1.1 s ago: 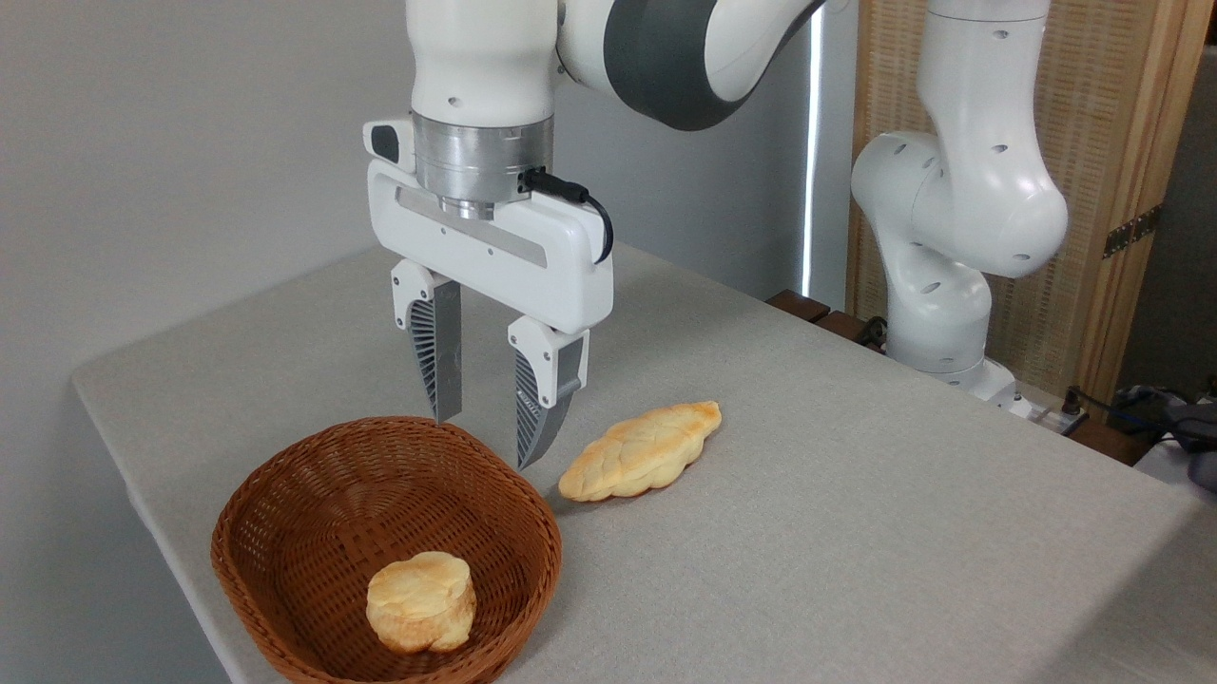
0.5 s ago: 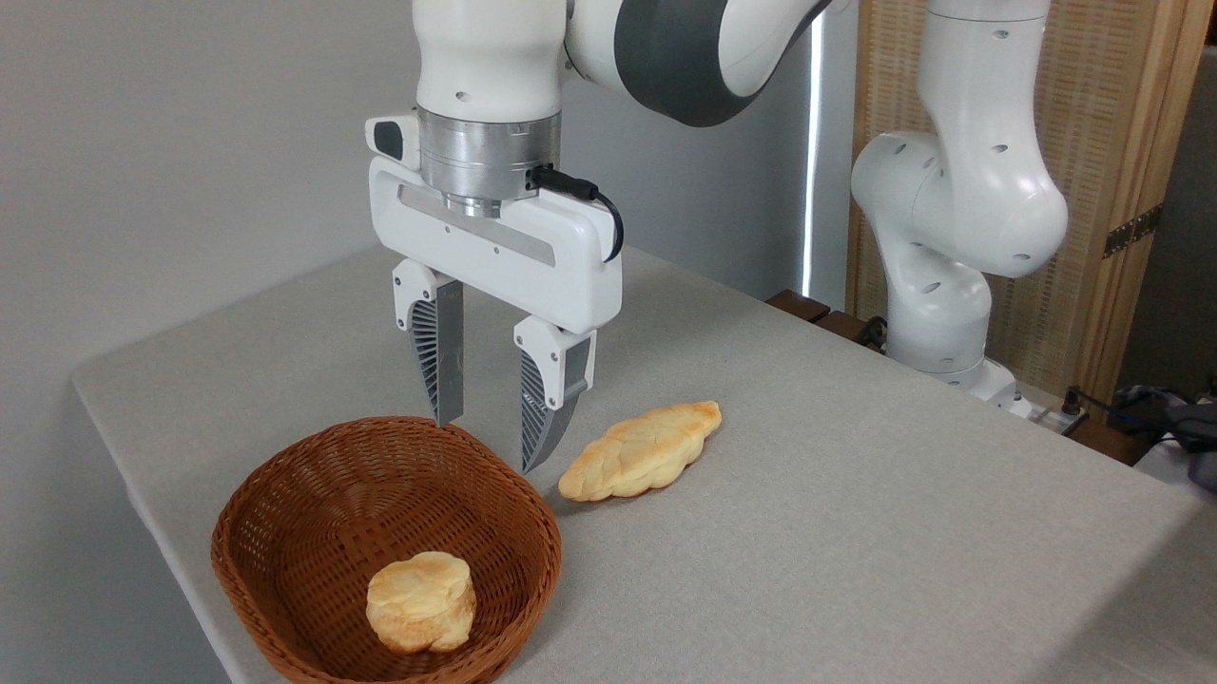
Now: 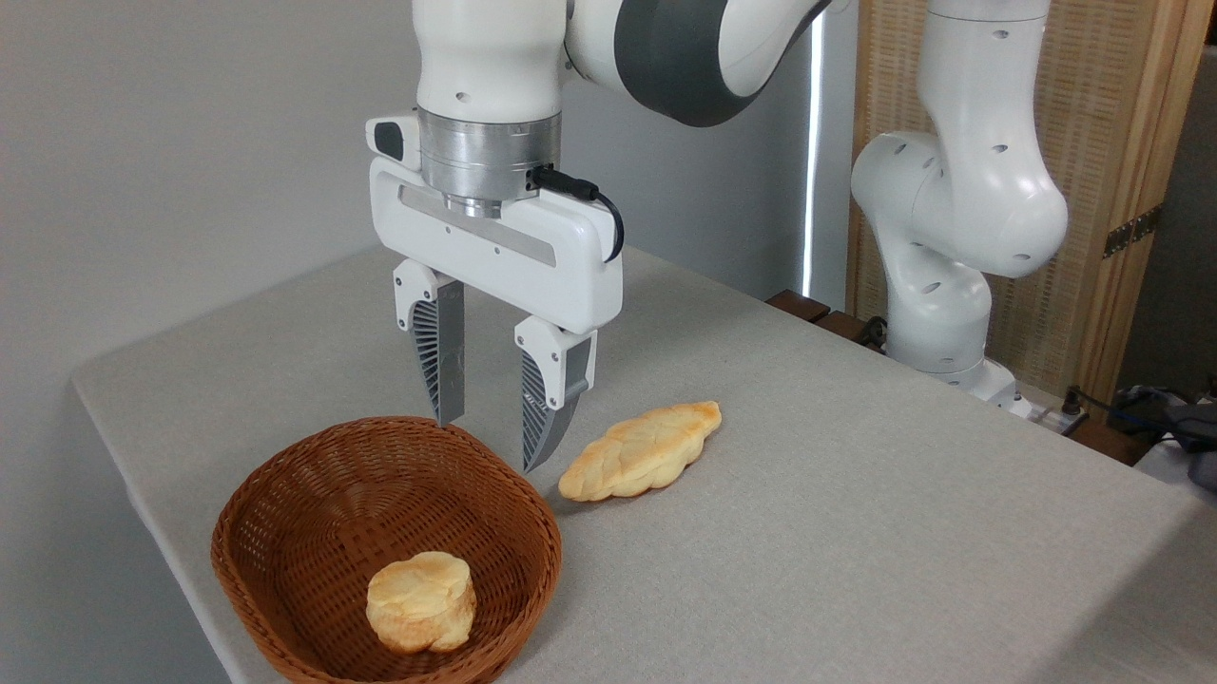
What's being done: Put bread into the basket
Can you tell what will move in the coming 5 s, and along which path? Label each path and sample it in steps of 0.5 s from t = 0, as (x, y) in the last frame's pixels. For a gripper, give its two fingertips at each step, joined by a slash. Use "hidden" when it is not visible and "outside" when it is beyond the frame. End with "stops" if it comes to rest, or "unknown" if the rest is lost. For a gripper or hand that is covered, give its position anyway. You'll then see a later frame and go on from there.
long twisted bread loaf: (641, 450) (641, 450) (641, 450) (641, 450) (641, 450) (641, 450) (641, 452) (641, 451) (624, 439) (604, 425) (556, 413)
white gripper with gray fingers: (443, 424)/(527, 473) (475, 411)/(548, 461) (507, 399)/(569, 449) (542, 395)/(595, 443) (590, 420)/(639, 462) (610, 433)/(660, 473) (624, 439)/(673, 477) (624, 440)/(670, 475) (609, 428)/(649, 459) (591, 411)/(624, 439) (548, 398)/(577, 424)

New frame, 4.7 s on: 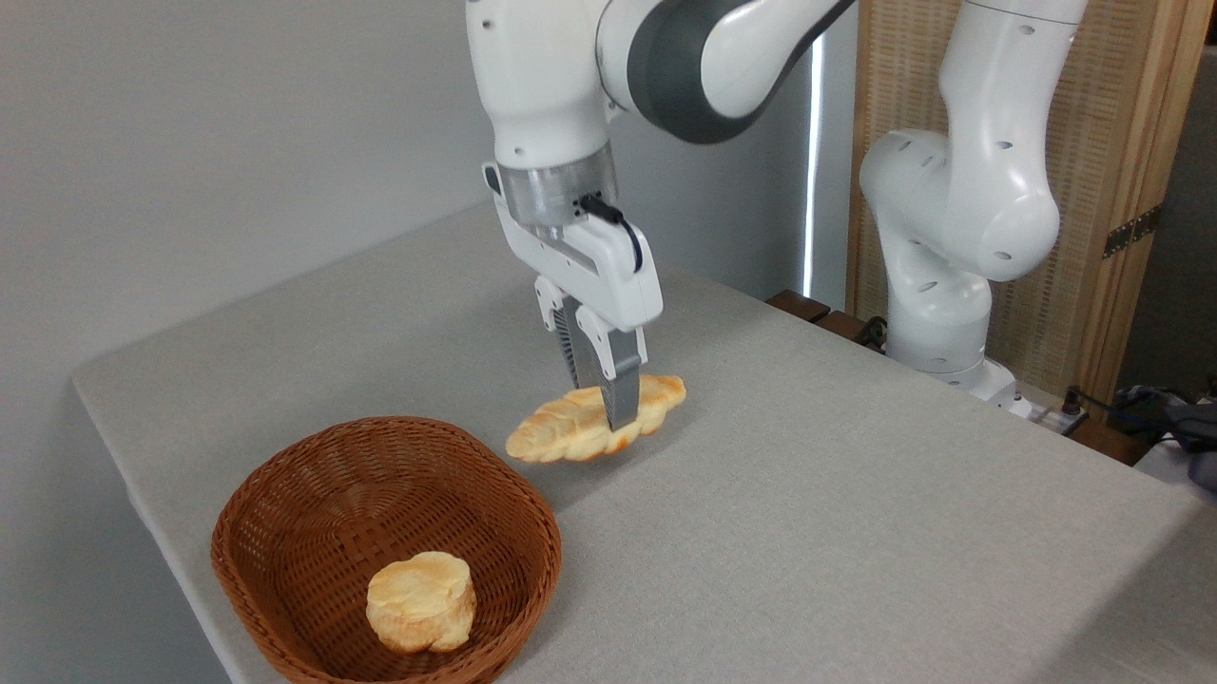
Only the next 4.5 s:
long twisted bread loaf: (595, 420) (530, 408) (420, 412) (373, 454) (375, 510) (377, 555) stops
white gripper with gray fingers: (584, 405)/(614, 431) (525, 393)/(551, 420) (420, 401)/(447, 429) (373, 437)/(401, 475) (350, 447)/(393, 495) (338, 447)/(394, 503) (375, 417)/(439, 469) (423, 412)/(492, 459) (462, 408)/(535, 451) (464, 408)/(538, 452)

